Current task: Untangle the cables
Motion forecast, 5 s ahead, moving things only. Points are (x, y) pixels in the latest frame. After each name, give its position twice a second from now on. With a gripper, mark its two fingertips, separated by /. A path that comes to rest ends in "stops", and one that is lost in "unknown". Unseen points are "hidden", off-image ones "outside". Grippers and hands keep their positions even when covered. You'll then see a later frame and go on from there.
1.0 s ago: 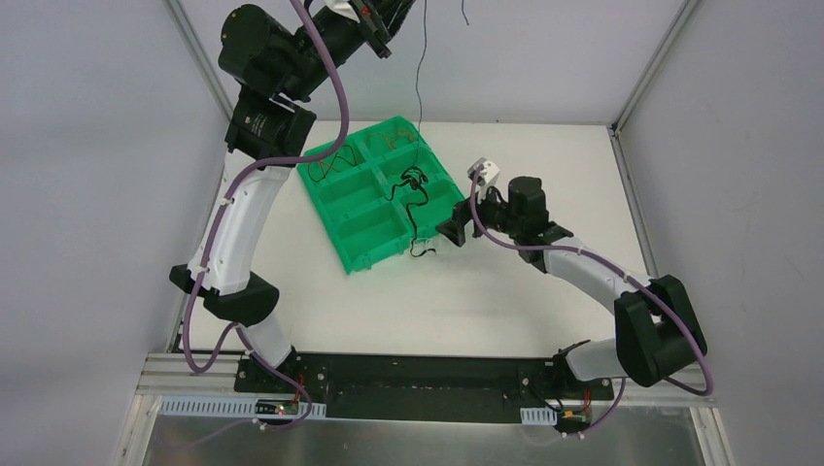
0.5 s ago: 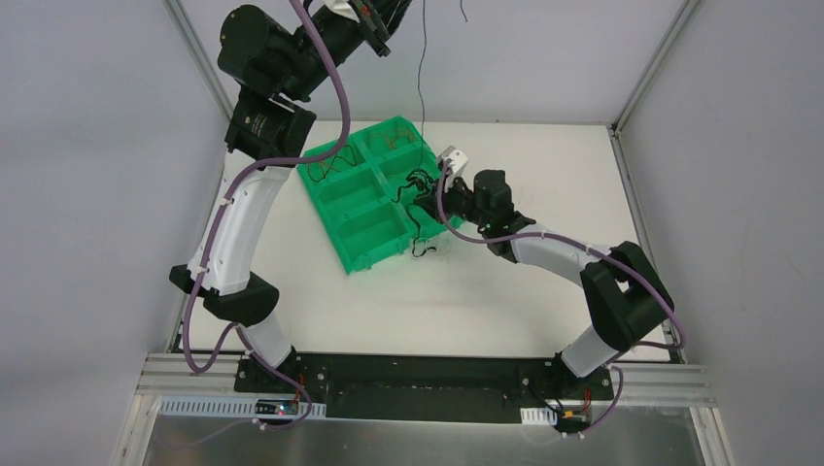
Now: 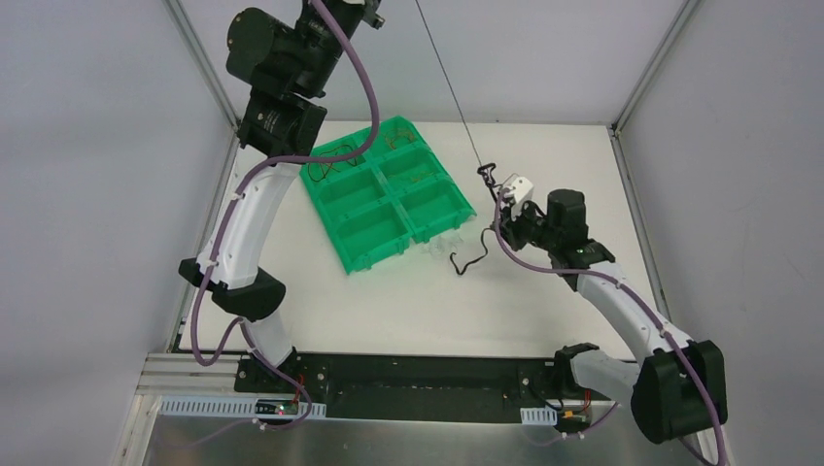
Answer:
thick black cable: (483, 221) (505, 270) (504, 268) (502, 270) (502, 270) (502, 270) (502, 270) (502, 269) (502, 259) (509, 249) (517, 251)
thin dark cable: (449, 82) hidden (357, 80) (352, 85) (343, 111) (348, 150) (348, 184) (346, 201) stops
robot's left gripper: outside outside outside (323, 15)/(325, 15) (314, 49)/(316, 49) (335, 111)/(337, 112) (335, 161)/(336, 161) (339, 183)/(344, 184) (340, 160)/(363, 169) (419, 198)/(424, 216) (456, 236)/(455, 258)
robot's right gripper: (492, 225)/(492, 225) (529, 282)/(529, 282) (527, 269)/(527, 269) (525, 267)/(525, 267) (524, 267)/(524, 267) (524, 268)/(524, 268) (525, 267)/(525, 267) (526, 267)/(526, 267) (521, 248)/(521, 248) (518, 234)/(518, 234) (530, 240)/(530, 240)

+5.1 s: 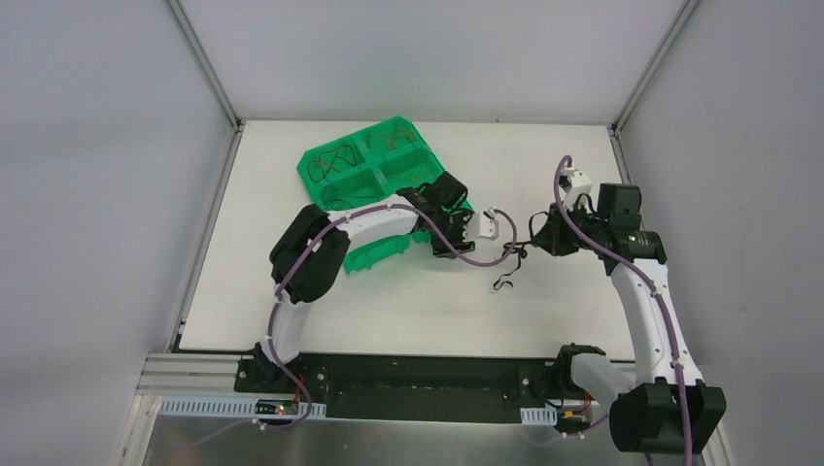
thick black cable: (519, 252) (502, 220) (483, 182) (467, 158) (455, 156) (436, 179) (430, 198) (431, 207) stops
robot's left gripper: (457, 241)/(456, 256) (446, 196)/(446, 198) (373, 202)/(374, 204) (364, 203)/(378, 221) (343, 186)/(366, 207) (340, 185)/(364, 205) (339, 184)/(363, 204) (338, 183)/(362, 204) (330, 180)/(358, 196) (264, 149)/(299, 144) (255, 215)/(288, 199)
robot's right gripper: (534, 240)/(534, 240) (535, 237)/(535, 237) (512, 173)/(512, 173) (467, 143)/(467, 143) (455, 140)/(455, 140) (441, 173)/(441, 172) (432, 190)/(432, 190) (443, 197)/(449, 196) (454, 176)/(480, 172) (507, 166)/(539, 169) (524, 215)/(555, 223)

